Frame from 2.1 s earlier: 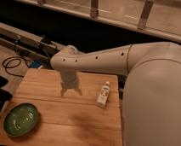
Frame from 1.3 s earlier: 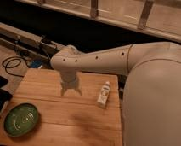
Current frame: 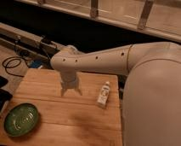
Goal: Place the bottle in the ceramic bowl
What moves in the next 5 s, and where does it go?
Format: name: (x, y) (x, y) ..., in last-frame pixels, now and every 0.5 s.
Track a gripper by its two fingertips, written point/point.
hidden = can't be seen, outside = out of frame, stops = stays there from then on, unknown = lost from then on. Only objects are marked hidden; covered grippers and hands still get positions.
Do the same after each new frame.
robot's right gripper: (63, 96)/(81, 94) (69, 90)/(86, 88) (85, 82)/(102, 79) (94, 81)/(111, 79) (94, 83)/(110, 83) (96, 88)/(112, 88) (93, 88)/(109, 88) (99, 91)/(113, 91) (99, 93)/(114, 93) (97, 96)/(111, 96) (99, 98)/(107, 98)

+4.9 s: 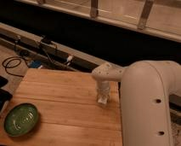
clear plastic bottle with white label: (104, 94) (104, 90) (98, 81) (80, 82) (81, 82) (76, 80) (51, 86) (28, 93) (31, 93) (21, 103) (12, 108)
robot's right gripper: (98, 99)/(108, 99) (102, 94)/(104, 94) (97, 84)/(98, 84) (79, 85)/(80, 84) (79, 84)/(80, 84) (74, 83)/(76, 83) (50, 87)/(52, 86) (32, 97)/(34, 96) (34, 97)/(35, 96) (23, 106)/(24, 105) (12, 113)/(13, 112)

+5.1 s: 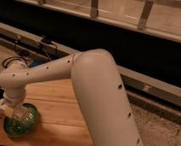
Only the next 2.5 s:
clear plastic bottle with white label: (10, 109) (11, 111) (11, 113) (11, 115) (12, 115) (14, 115)
robot's right gripper: (13, 113)/(14, 112) (13, 114)/(14, 113) (12, 117)/(13, 116) (9, 122)/(15, 115) (5, 127)/(19, 109) (4, 128)/(20, 109)

